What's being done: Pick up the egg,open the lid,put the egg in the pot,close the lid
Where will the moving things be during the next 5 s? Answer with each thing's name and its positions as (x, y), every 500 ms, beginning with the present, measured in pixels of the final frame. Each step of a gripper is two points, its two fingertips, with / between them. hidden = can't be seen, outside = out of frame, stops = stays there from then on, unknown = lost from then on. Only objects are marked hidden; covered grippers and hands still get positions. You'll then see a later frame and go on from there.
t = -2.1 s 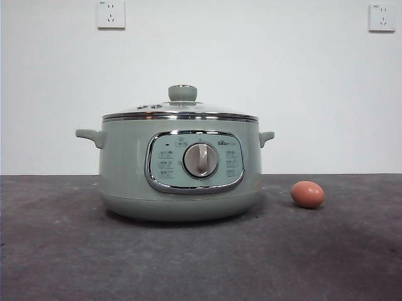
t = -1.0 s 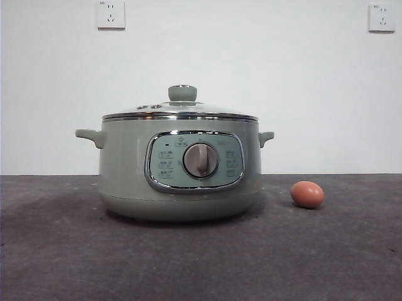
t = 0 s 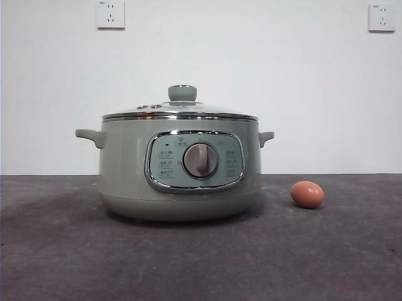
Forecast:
brown egg: (307, 194) (307, 194) (307, 194) (307, 194) (307, 194) (307, 194) (307, 194) (307, 194) (307, 194) (308, 195) (310, 170)
left gripper: outside outside outside (153, 60)/(188, 35) (166, 102)/(200, 91) (170, 100)/(198, 94) outside outside outside outside outside
right gripper: outside outside outside outside outside outside outside (318, 88)/(368, 113) (298, 155)/(346, 163) (291, 187)/(329, 188) (296, 171)/(324, 170)

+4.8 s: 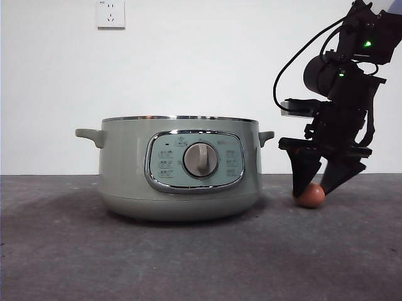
glass pot lid: hidden hidden hidden hidden hidden hidden hidden hidden (167, 72) (178, 94) (181, 102)
brown egg: (309, 195) (311, 140) (242, 80) hidden hidden hidden hidden hidden hidden hidden hidden
left gripper: outside outside outside outside outside outside outside outside (158, 51)/(187, 51) (169, 81)/(197, 78) (171, 93)/(198, 90)
right gripper: (296, 196)/(323, 195) (297, 140)/(325, 140) (229, 78)/(256, 83) (180, 110)/(206, 115) (172, 154)/(201, 157) (171, 157)/(202, 159) outside outside outside outside outside

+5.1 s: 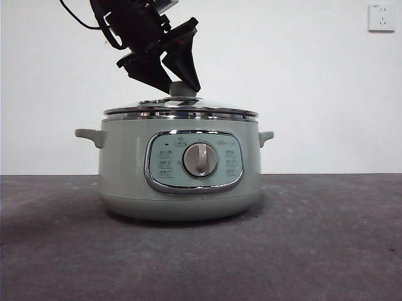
left gripper: (171, 95)/(199, 92) (170, 98)/(197, 95) (170, 98)/(197, 95) (170, 97)/(198, 93) (161, 67)/(193, 59) (143, 9)/(177, 0) outside outside outside outside outside

